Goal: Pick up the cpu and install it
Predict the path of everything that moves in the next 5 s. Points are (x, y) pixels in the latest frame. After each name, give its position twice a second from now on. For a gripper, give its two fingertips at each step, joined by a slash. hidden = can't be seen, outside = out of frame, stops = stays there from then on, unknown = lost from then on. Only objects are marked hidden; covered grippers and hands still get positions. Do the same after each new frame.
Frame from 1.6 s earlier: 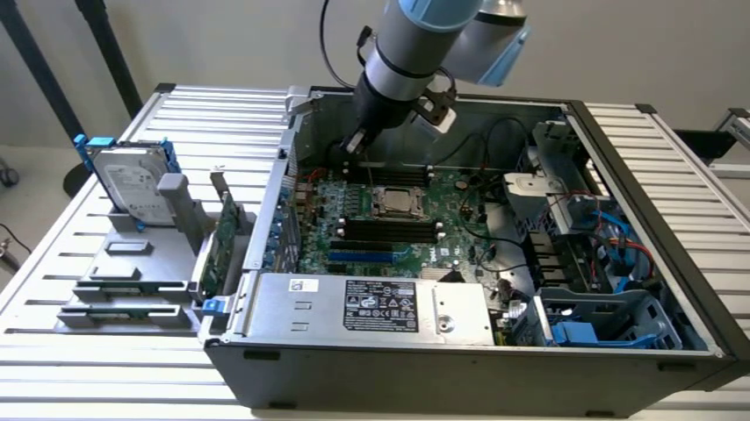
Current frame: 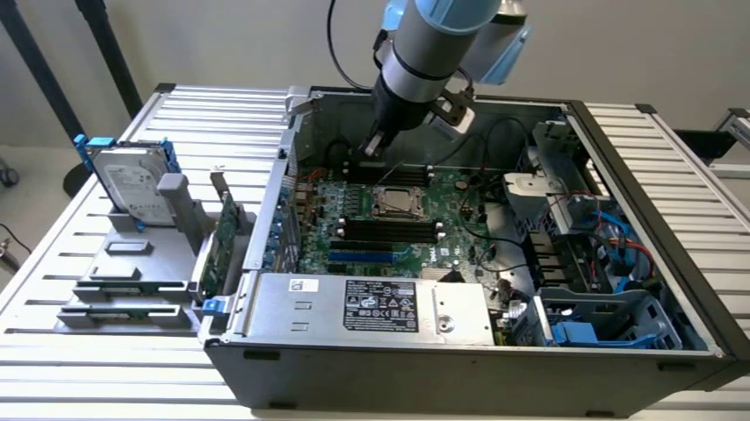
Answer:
gripper: (374, 157)/(374, 156) (375, 160)/(376, 159) (375, 164)/(375, 164) (374, 168)/(374, 168) (373, 173)/(373, 172) (374, 177)/(374, 177) stops

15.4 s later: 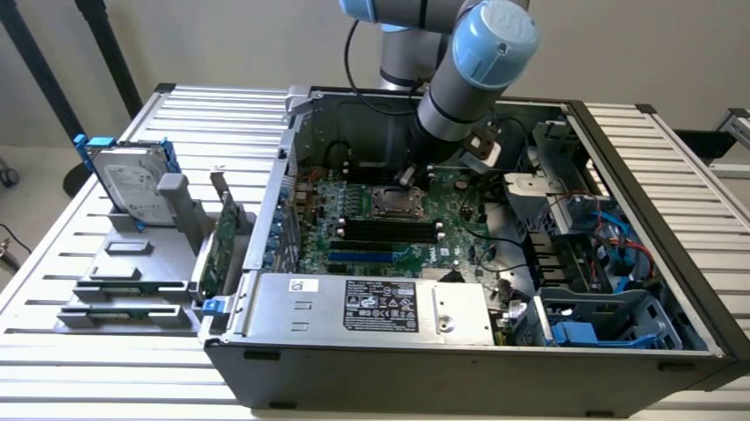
gripper: (403, 181)/(403, 181) (398, 180)/(398, 180) (391, 179)/(391, 179) (384, 178)/(384, 177) stops

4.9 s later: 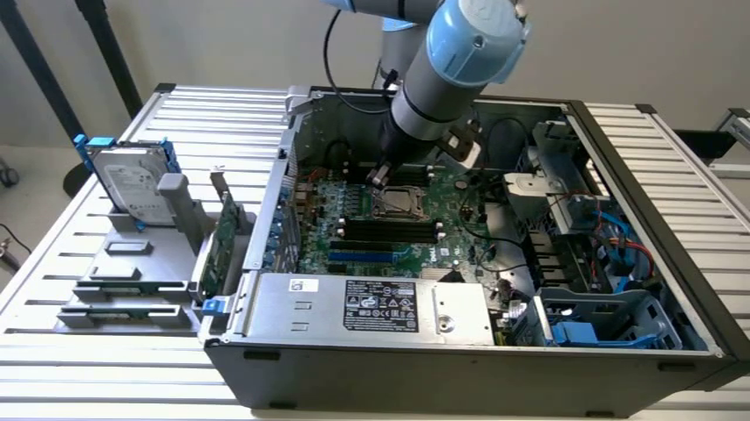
gripper: (379, 178)/(379, 178) (379, 181)/(379, 180) (378, 186)/(378, 186) (378, 191)/(378, 191) (378, 196)/(378, 195) (378, 196)/(378, 196) (378, 198)/(378, 198) (376, 200)/(376, 200) (376, 202)/(376, 201) (375, 204)/(375, 203) (370, 205)/(370, 205)

